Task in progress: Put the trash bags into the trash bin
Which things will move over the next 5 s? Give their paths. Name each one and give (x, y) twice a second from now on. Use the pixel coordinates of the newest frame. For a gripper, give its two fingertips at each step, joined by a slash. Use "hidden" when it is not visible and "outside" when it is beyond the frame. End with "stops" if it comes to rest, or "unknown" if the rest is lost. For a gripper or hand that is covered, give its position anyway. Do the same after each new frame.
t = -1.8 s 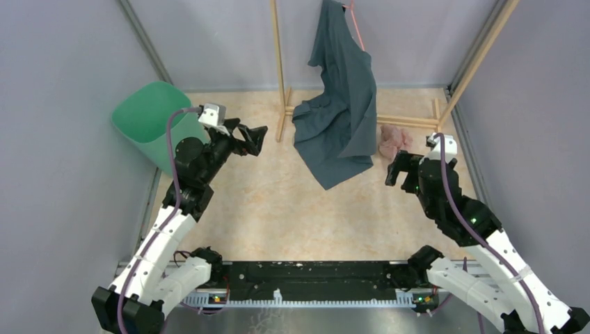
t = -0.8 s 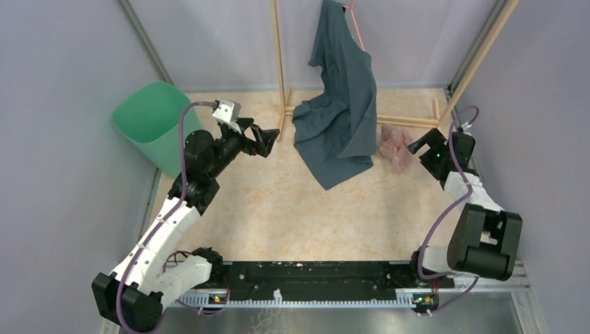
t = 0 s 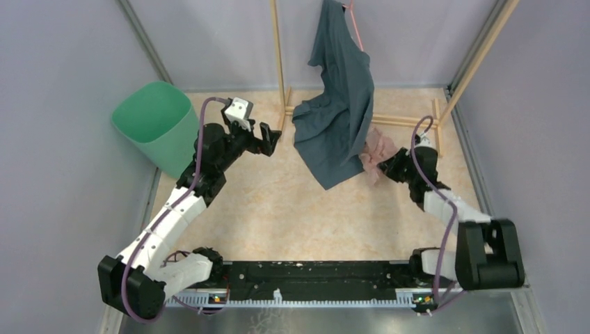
pink plastic trash bag: (376, 153) (333, 196) (325, 206) (325, 207) (314, 200) (310, 199) (312, 202) (311, 200) (305, 200) (304, 197) (315, 195)
robot's left gripper: (256, 122)/(281, 131) (279, 131)/(301, 142) (291, 182)/(310, 185) (307, 211)/(319, 209) (302, 197)/(302, 197) (297, 191)/(297, 191) (301, 193)/(301, 193) (302, 190)/(302, 190) (272, 183)/(272, 183) (260, 191)/(260, 191) (259, 193)/(284, 190)
robot's right gripper: (378, 165)/(378, 165) (339, 209)/(339, 209) (334, 215)/(334, 215) (333, 218)/(333, 218) (338, 227)/(339, 226) (338, 223)/(349, 218) (332, 228)/(347, 225) (323, 236)/(334, 234) (346, 216)/(346, 216) (356, 208)/(356, 208) (360, 205)/(360, 205)

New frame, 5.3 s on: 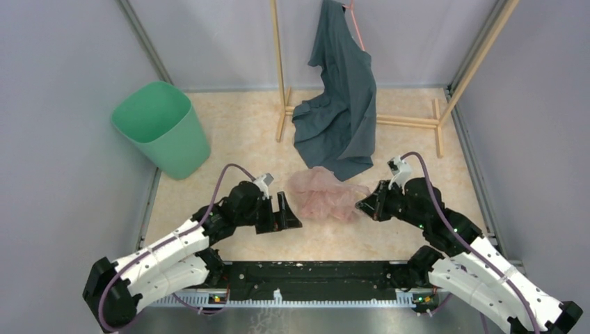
pink plastic trash bag: (324, 195) (324, 193) (325, 191) (325, 192) (325, 192) (321, 187) (304, 179) (287, 186) (291, 191) (291, 188) (294, 188)
robot's left gripper: (282, 228)/(301, 224) (301, 217)/(321, 213) (299, 204)/(299, 204) (271, 191)/(288, 188) (294, 213)/(315, 209) (306, 205)/(306, 205) (264, 178)/(264, 178) (251, 182)/(251, 182) (265, 181)/(265, 181) (268, 178)/(268, 178) (264, 177)/(277, 171)
robot's right gripper: (357, 203)/(357, 203) (355, 204)/(355, 204) (356, 205)/(356, 205) (356, 208)/(356, 208) (354, 209)/(354, 209) (354, 209)/(354, 209) (352, 211)/(354, 211) (340, 219)/(352, 215) (322, 211)/(340, 197) (273, 198)/(291, 178) (280, 182)/(280, 182)

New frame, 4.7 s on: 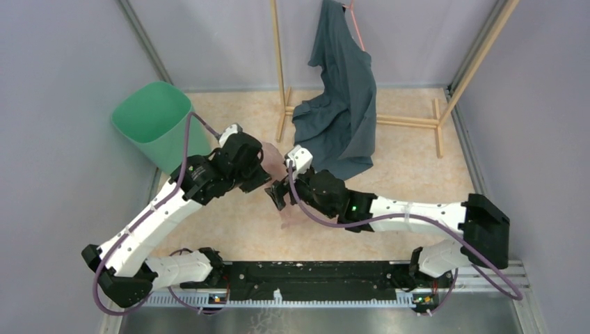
pink plastic trash bag: (288, 186) (300, 189) (312, 192) (316, 187) (321, 181) (315, 176) (313, 181) (307, 203) (295, 196) (294, 192) (309, 198)
robot's left gripper: (269, 177)/(269, 177) (259, 174)/(284, 163) (268, 202)/(290, 200) (294, 202)/(311, 204) (305, 206)/(311, 206) (283, 191)/(283, 191) (266, 180)/(266, 180) (282, 163)/(282, 163) (283, 162)/(283, 162) (289, 165)/(289, 165) (260, 182)/(283, 179)
robot's right gripper: (266, 188)/(285, 171) (296, 176)/(296, 176) (307, 180)/(307, 180) (311, 176)/(311, 176) (317, 164)/(317, 164) (324, 157)/(324, 157) (324, 167)/(324, 167) (323, 187)/(343, 177) (299, 194)/(318, 176) (294, 171)/(307, 165) (315, 179)/(315, 179)

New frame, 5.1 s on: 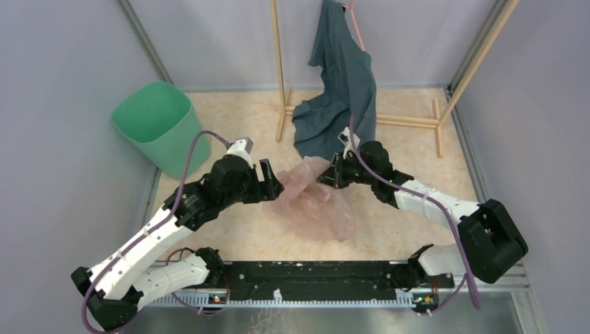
pink plastic trash bag: (313, 200) (320, 207) (320, 206) (324, 198) (317, 187) (322, 190) (333, 199) (327, 198) (323, 193) (314, 192) (302, 188)
robot's left gripper: (260, 190)/(282, 187) (267, 192)/(287, 189) (285, 199)/(288, 199) (283, 181)/(283, 181) (271, 184)/(271, 184) (265, 194)/(286, 194) (258, 201)/(281, 205) (287, 222)/(301, 225) (292, 219)/(293, 219) (271, 188)/(271, 188) (267, 185)/(267, 185)
robot's right gripper: (317, 179)/(317, 179) (317, 183)/(317, 183) (316, 183)/(316, 183) (333, 170)/(333, 170) (343, 149)/(343, 149) (337, 156)/(337, 156) (330, 163)/(330, 163) (323, 163)/(323, 163) (323, 159)/(323, 159) (318, 161)/(334, 157) (339, 179)/(361, 172)

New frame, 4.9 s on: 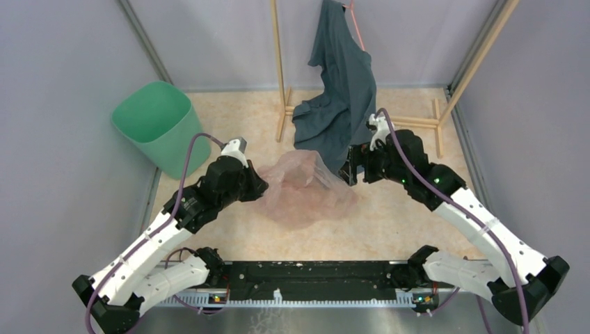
pink plastic trash bag: (302, 189) (297, 185) (295, 183) (292, 178) (272, 109) (271, 133) (272, 97) (288, 151) (284, 156) (279, 158) (276, 160)
robot's left gripper: (267, 185)/(267, 185) (264, 184)/(264, 184) (263, 185)/(263, 185) (258, 198)/(258, 198) (235, 58)/(235, 58) (247, 200)/(247, 200) (217, 82)/(217, 82) (238, 190)/(238, 190) (230, 140)/(230, 140) (284, 149)/(284, 149) (292, 148)/(292, 148)
robot's right gripper: (338, 172)/(361, 165) (342, 196)/(360, 196) (331, 187)/(341, 187) (326, 193)/(326, 193) (307, 90)/(307, 90) (324, 211)/(324, 211) (342, 89)/(342, 89) (320, 200)/(320, 200) (324, 141)/(324, 141) (300, 168)/(300, 167) (285, 174)/(297, 162)

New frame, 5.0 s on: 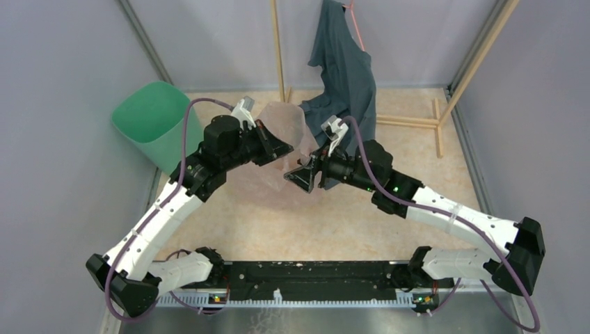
pink plastic trash bag: (276, 160) (276, 158) (289, 163) (324, 173) (336, 178) (335, 179) (336, 173) (343, 160) (371, 132) (353, 99) (246, 114)
green trash bin: (161, 128) (161, 128) (161, 128) (161, 128) (161, 128) (161, 128) (179, 149) (234, 166) (263, 175) stops
robot's left gripper: (292, 148)/(292, 148) (291, 145)/(291, 145) (250, 133)/(275, 126) (188, 124)/(218, 117) (179, 108)/(205, 102) (187, 108)/(193, 107) (201, 118)/(201, 118) (258, 141)/(258, 141) (290, 160)/(309, 164) (238, 151)/(264, 159) (185, 170)/(198, 187)
robot's right gripper: (284, 175)/(296, 162) (271, 167)/(289, 160) (292, 160)/(292, 160) (331, 164)/(331, 164) (335, 168)/(335, 168) (339, 167)/(339, 167) (341, 163)/(341, 163) (344, 144)/(344, 143) (369, 109)/(369, 109) (288, 75)/(288, 75) (249, 84)/(249, 84)

